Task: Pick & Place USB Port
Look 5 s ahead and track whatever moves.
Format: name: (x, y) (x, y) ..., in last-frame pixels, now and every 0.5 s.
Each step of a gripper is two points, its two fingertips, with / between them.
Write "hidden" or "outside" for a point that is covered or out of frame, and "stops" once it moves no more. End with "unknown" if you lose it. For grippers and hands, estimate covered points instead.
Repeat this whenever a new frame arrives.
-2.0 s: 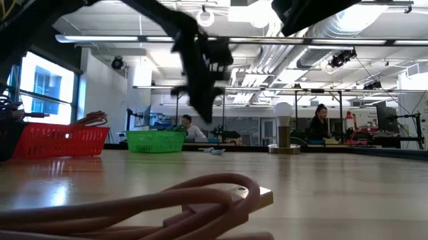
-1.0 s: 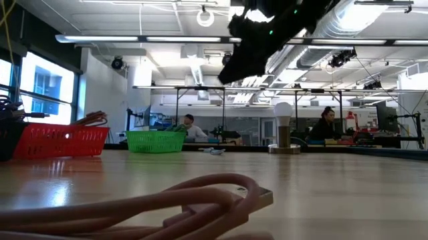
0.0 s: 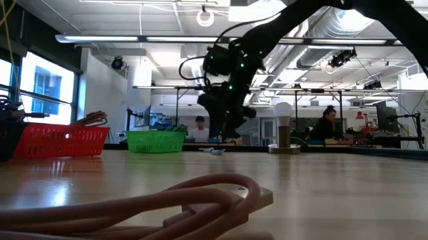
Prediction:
small grey USB cable: (212, 151) (218, 142) (224, 133) (231, 124) hidden hidden hidden hidden hidden hidden hidden
robot's right gripper: (211, 136)/(222, 137) (215, 152)/(226, 152) (224, 157)/(225, 157) (232, 129)/(233, 128) (258, 35)/(258, 35) outside outside outside outside outside outside

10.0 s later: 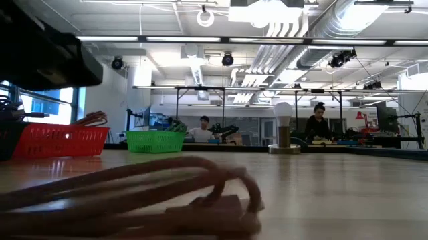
pink coiled USB cable: (132, 203) (132, 200) (133, 169) (135, 87) (137, 5) (81, 64) (62, 102) (62, 120) stops
robot's left gripper: outside outside (101, 106)/(100, 106) outside (133, 8)/(133, 8) (69, 63)/(69, 63) (47, 99)/(47, 99) (46, 106)/(50, 106) (74, 61)/(76, 60) outside outside

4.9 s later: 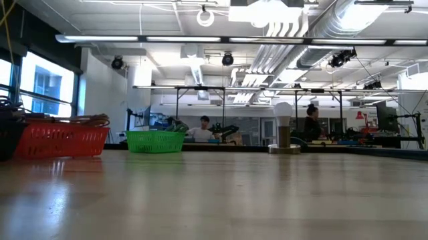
robot's left gripper: outside outside (61, 6)/(61, 6) (52, 7)/(52, 7) (52, 13)/(52, 13) (58, 13)/(58, 13) (70, 18)/(70, 18) (86, 31)/(86, 31) (87, 54)/(87, 54) (82, 74)/(82, 74) (79, 53)/(79, 53)
robot's right gripper: outside outside outside outside outside (400, 31)/(400, 31) (374, 44)/(374, 44) (371, 42)/(371, 42) (372, 41)/(372, 41) (372, 41)/(372, 41) (369, 44)/(369, 44)

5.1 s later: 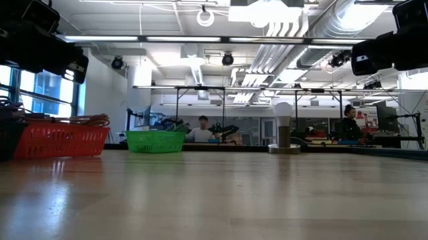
robot's left gripper: (78, 54)/(78, 54) (77, 54)/(77, 54) (76, 54)/(76, 54) (76, 54)/(76, 54) (77, 54)/(77, 54) (83, 55)/(83, 55) (106, 62)/(106, 62) stops
robot's right gripper: (363, 47)/(363, 47) (352, 56)/(352, 56) (340, 64)/(340, 64) (340, 61)/(340, 61) (345, 48)/(345, 48) (340, 52)/(340, 52) (332, 60)/(332, 60) stops

